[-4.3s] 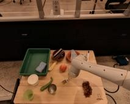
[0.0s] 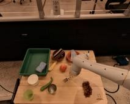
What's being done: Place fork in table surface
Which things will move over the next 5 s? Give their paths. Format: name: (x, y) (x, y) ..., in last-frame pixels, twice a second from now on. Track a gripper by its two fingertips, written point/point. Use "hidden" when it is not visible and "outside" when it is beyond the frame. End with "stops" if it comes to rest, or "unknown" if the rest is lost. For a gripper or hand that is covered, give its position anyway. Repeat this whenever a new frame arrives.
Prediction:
robot's right gripper: (73, 81)/(68, 75) (76, 84)/(68, 73) stops

